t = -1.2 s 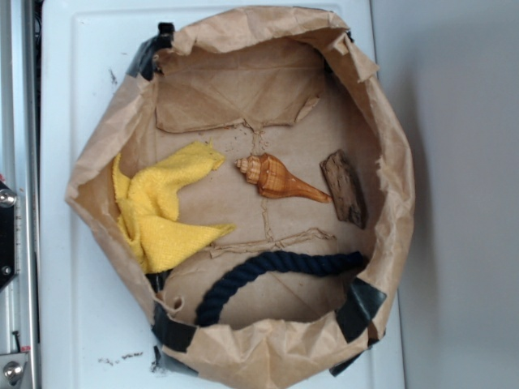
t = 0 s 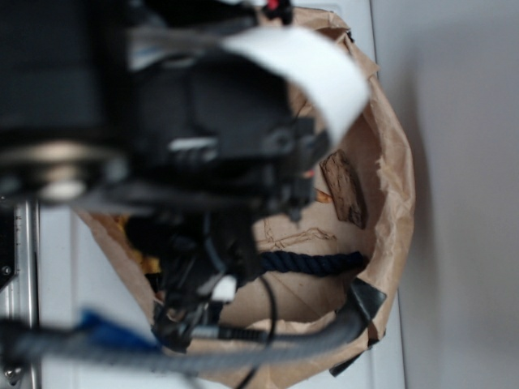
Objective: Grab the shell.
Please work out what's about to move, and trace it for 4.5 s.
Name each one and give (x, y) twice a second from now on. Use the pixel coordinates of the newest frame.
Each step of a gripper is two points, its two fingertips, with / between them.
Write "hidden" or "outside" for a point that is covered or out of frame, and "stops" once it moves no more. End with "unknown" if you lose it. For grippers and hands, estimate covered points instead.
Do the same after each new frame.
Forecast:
black robot gripper: (199, 122)/(195, 247) (229, 117)/(224, 224) (266, 113)/(261, 209) (294, 117)/(290, 202) (251, 123)/(248, 207) (242, 129)/(237, 209) (255, 138)/(251, 208) (268, 148)/(263, 206) (285, 159)/(281, 199) (265, 154)/(261, 196)

